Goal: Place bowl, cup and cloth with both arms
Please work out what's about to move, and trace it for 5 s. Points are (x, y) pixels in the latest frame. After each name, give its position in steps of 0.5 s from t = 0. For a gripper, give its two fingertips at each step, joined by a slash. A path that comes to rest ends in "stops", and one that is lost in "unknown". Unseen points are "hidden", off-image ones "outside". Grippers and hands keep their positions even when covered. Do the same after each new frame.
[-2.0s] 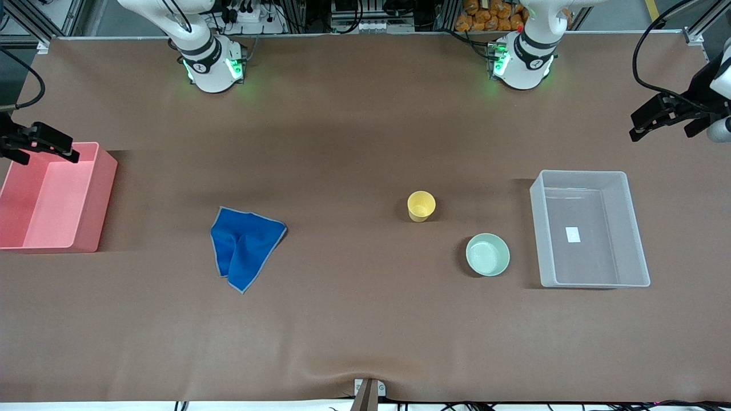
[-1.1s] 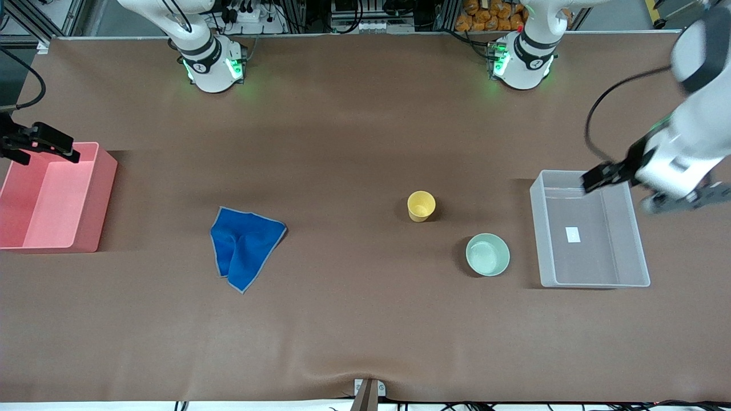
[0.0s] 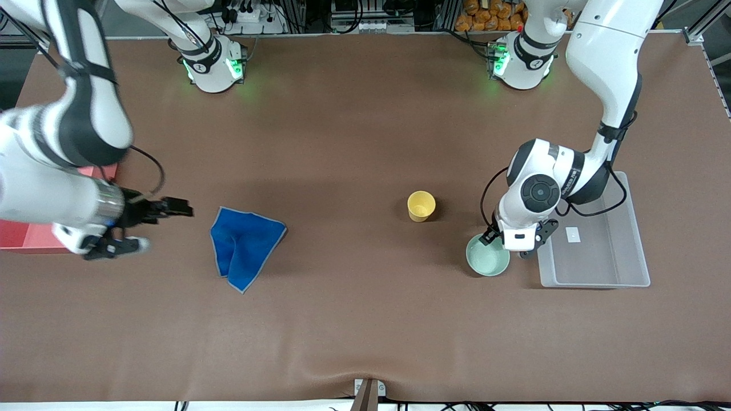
mint green bowl: (488, 255) (488, 255) (492, 256) (541, 233) (581, 209) (585, 202) (579, 203) (574, 205) stops
blue cloth: (244, 245) (244, 245) (244, 245) (244, 246) (244, 250) (238, 255) (223, 255) (207, 246) (185, 236) (134, 222) (79, 203)
robot's left gripper: (487, 238)/(504, 219) (487, 239)/(494, 230) (496, 241)/(497, 240) (566, 217)/(567, 217) (604, 195)/(605, 195) (601, 201)/(602, 201) (596, 201)/(597, 201) (588, 203)/(589, 203) (586, 207)/(608, 206) (581, 204)/(616, 201) (479, 200)/(511, 193)
robot's right gripper: (159, 220)/(192, 213) (204, 251)/(236, 241) (221, 252)/(250, 244) (236, 247)/(249, 243) (241, 248)/(242, 248) (234, 251)/(235, 251) (220, 245)/(221, 245) (209, 237)/(210, 237) (185, 226)/(186, 225) (132, 211)/(133, 211) (69, 189)/(70, 189)

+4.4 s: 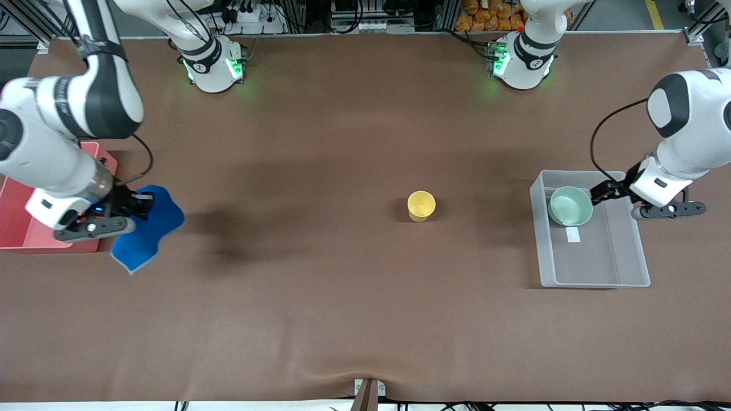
yellow cup: (421, 205) (421, 205) (421, 205) (421, 205) (421, 205) (440, 215) (528, 222) (600, 220) (600, 234) (589, 242) (581, 247)
blue cloth: (147, 227) (92, 208) (37, 188) (17, 185) (14, 190) (18, 196) (27, 204) (44, 205) (53, 208) (59, 210) (62, 210)
robot's left gripper: (596, 203)/(631, 200) (502, 203)/(534, 197) (437, 201)/(468, 191) (419, 204)/(444, 194) (427, 201)/(435, 198) (447, 209)/(448, 209) (544, 219)/(545, 219) (617, 220)/(618, 219) (618, 234)/(619, 234) (604, 243)/(605, 243) (590, 246)/(604, 247)
robot's right gripper: (145, 217)/(146, 217) (89, 193)/(90, 193) (16, 176)/(18, 176) outside outside (1, 187)/(2, 187) (12, 194)/(14, 194) (33, 196)/(34, 196) (43, 200)/(44, 199) (50, 201)/(51, 201) (56, 204)/(61, 203)

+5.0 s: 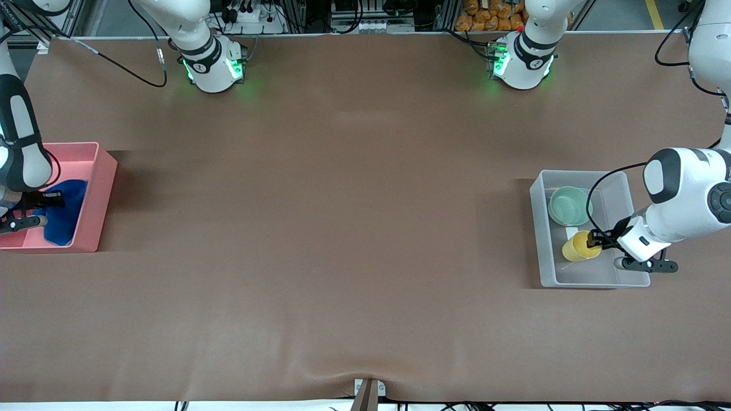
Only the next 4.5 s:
robot's left gripper: (590, 246)/(604, 247) (604, 247)/(639, 249) (622, 218)/(666, 212) (653, 180)/(700, 171) (664, 172)/(713, 161) (667, 165)/(714, 153) (668, 161)/(715, 149) (666, 156)/(714, 145) (648, 146)/(699, 141) (638, 142)/(688, 138)
robot's right gripper: (56, 204)/(61, 203) (28, 210)/(59, 203) outside/(40, 190) (31, 183)/(74, 177) (39, 149)/(86, 145) (26, 132)/(72, 130) stops

